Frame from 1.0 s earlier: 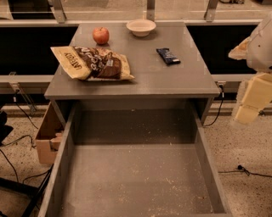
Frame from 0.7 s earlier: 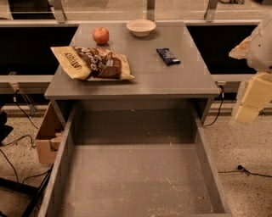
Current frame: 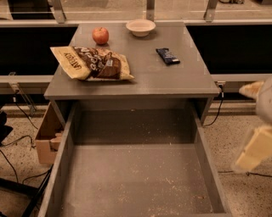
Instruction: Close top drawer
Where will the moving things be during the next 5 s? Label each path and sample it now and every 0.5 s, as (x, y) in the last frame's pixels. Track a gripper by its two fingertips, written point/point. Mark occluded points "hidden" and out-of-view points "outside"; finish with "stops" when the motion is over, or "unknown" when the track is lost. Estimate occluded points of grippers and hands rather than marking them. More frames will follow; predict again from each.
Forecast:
gray drawer with black handle: (135, 164) (135, 164) (135, 164) (135, 164) (135, 164) (135, 164) (135, 164) (135, 164) (135, 164) (135, 158) (135, 153)
robot gripper with yellow fingers: (240, 91)/(237, 169) (244, 146)/(233, 197) (240, 215)/(234, 215) outside outside outside outside outside outside outside outside

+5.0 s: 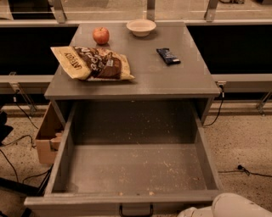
gray drawer with black handle: (135, 153) (135, 146) (135, 137) (134, 132) (134, 122) (134, 118) (134, 114) (134, 111) (134, 108) stops
robot gripper with yellow fingers: outside outside (160, 215)/(162, 215) (163, 205)/(166, 208) (167, 192)/(170, 195) (176, 168)/(179, 171) (179, 158)/(182, 161) (180, 151)/(183, 154) (181, 145)/(184, 149) (188, 139)/(190, 143) (201, 126)/(203, 129)

